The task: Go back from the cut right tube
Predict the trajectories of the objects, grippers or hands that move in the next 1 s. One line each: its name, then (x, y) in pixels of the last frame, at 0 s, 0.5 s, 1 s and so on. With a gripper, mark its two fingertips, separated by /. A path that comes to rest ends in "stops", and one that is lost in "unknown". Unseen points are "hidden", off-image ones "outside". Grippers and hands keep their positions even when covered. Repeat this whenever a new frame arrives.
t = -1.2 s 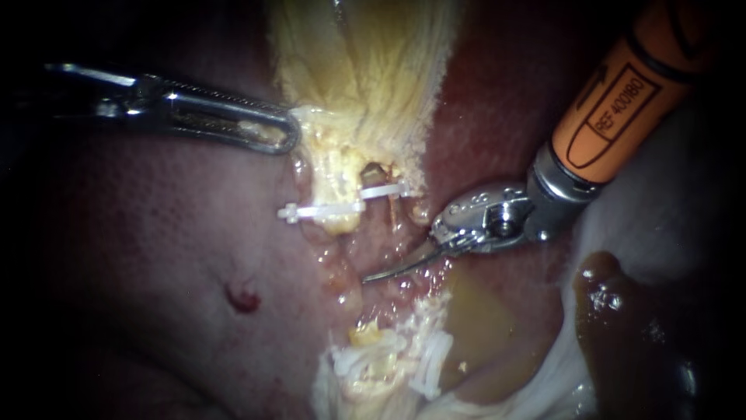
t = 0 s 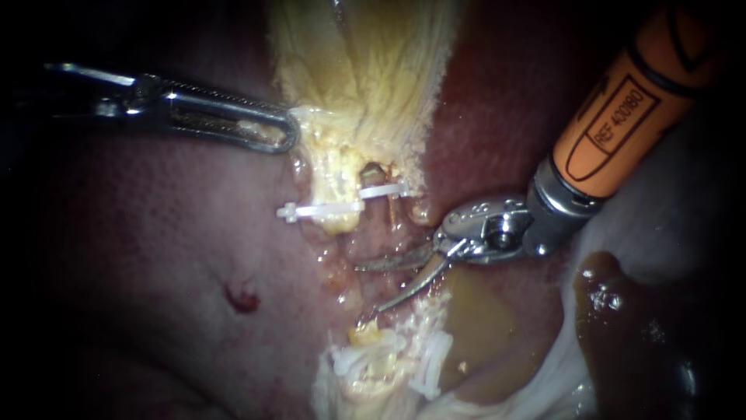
right gripper (curved scissors): (353, 268)/(375, 310) (397, 247)/(414, 301) (455, 212)/(464, 279)

